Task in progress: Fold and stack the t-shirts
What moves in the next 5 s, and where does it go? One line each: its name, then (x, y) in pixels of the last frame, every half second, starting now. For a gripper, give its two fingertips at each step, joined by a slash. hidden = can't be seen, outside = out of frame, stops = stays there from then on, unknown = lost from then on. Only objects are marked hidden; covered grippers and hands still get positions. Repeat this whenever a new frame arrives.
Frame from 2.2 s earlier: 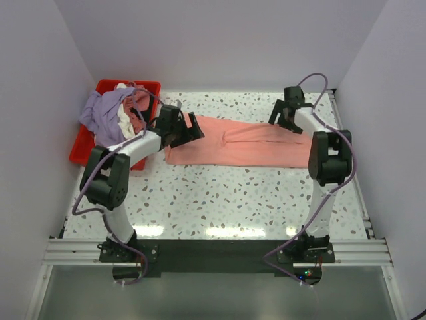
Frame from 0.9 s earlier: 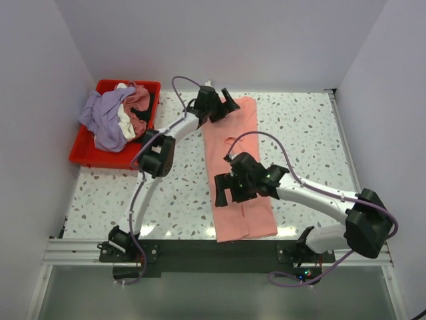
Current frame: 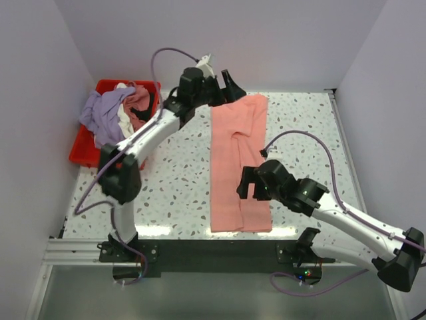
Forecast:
salmon pink t-shirt: (240, 163) (240, 163) (240, 163) (240, 163) (240, 163) (239, 164) (237, 167) (237, 161) (238, 149) (238, 143) (238, 141)
robot's left gripper: (229, 99)/(246, 95) (203, 199)/(222, 203) (204, 220)/(219, 223) (208, 226)/(216, 228) (215, 227)/(215, 227) (211, 228)/(211, 228) (203, 232)/(203, 232) (211, 215)/(211, 215) (215, 167)/(215, 167) (216, 146)/(216, 146) (217, 141)/(217, 141)
robot's right gripper: (238, 190)/(260, 190) (258, 192)/(282, 195) (261, 201)/(285, 204) (262, 203)/(285, 207) (259, 213)/(282, 216) (264, 230)/(267, 230) (264, 238)/(264, 238) (258, 213)/(258, 213) (257, 174)/(258, 174) (260, 151)/(260, 151) (261, 146)/(261, 146)

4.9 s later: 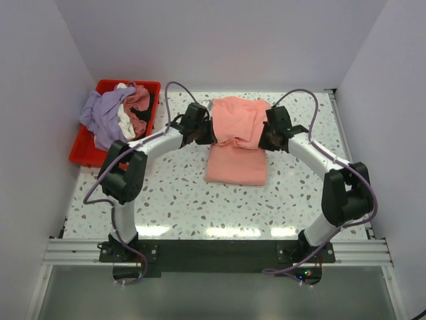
salmon pink t-shirt: (238, 141) (238, 141) (238, 141) (238, 141) (238, 141) (238, 141) (237, 143) (232, 159) (228, 173) stops
robot's left gripper: (216, 141)/(216, 141) (206, 141)/(225, 140) (196, 160)/(215, 159) (204, 175)/(214, 175) (207, 179)/(210, 179) (208, 179)/(208, 179) (207, 181)/(207, 181) (192, 176)/(192, 176) (182, 176)/(182, 176) (183, 170)/(183, 170) (192, 155)/(192, 155)
robot's right gripper: (261, 146)/(261, 146) (253, 140)/(273, 146) (255, 159)/(276, 165) (255, 176)/(275, 182) (254, 176)/(274, 183) (253, 180)/(267, 185) (258, 184)/(258, 184) (257, 197)/(257, 197) (254, 208)/(254, 208) (252, 205)/(252, 205) (252, 191)/(252, 191)

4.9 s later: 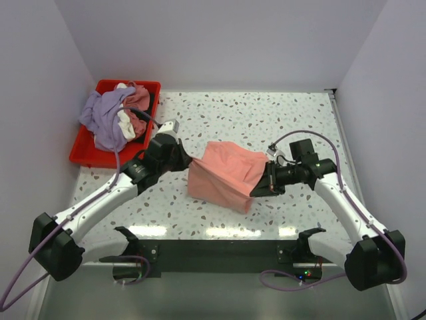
salmon pink t-shirt: (227, 176) (228, 172) (230, 169) (231, 169) (231, 169) (231, 169) (227, 165) (240, 146) (273, 124) (300, 113) (306, 112)
robot's left gripper: (190, 159)/(190, 159) (198, 144)/(198, 144) (208, 136)/(208, 136) (201, 134)/(220, 132) (190, 146)/(210, 144) (173, 161)/(194, 158) (168, 166)/(189, 161) (160, 167)/(182, 163) (156, 166)/(179, 160) (157, 156)/(180, 150) (155, 155)/(178, 148)
robot's right gripper: (251, 195)/(251, 195) (255, 174)/(255, 174) (262, 166)/(262, 166) (263, 147)/(278, 156) (252, 163)/(271, 169) (249, 174)/(267, 179) (252, 173)/(254, 174) (258, 143)/(259, 142) (298, 121)/(299, 121) (323, 114)/(324, 114) (324, 110)/(334, 109)

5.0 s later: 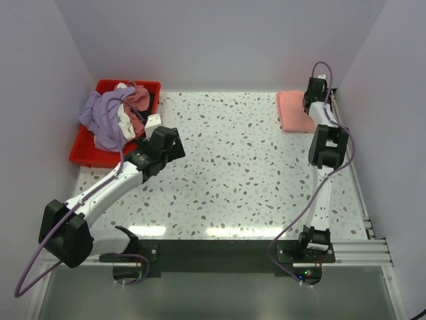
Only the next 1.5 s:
robot's left gripper: (155, 155)/(178, 148) (153, 156)/(176, 149) (151, 164)/(173, 157) (149, 169)/(170, 161)
robot's right gripper: (325, 110)/(332, 109) (326, 100)/(348, 101) (287, 111)/(312, 114) (274, 164)/(297, 166)

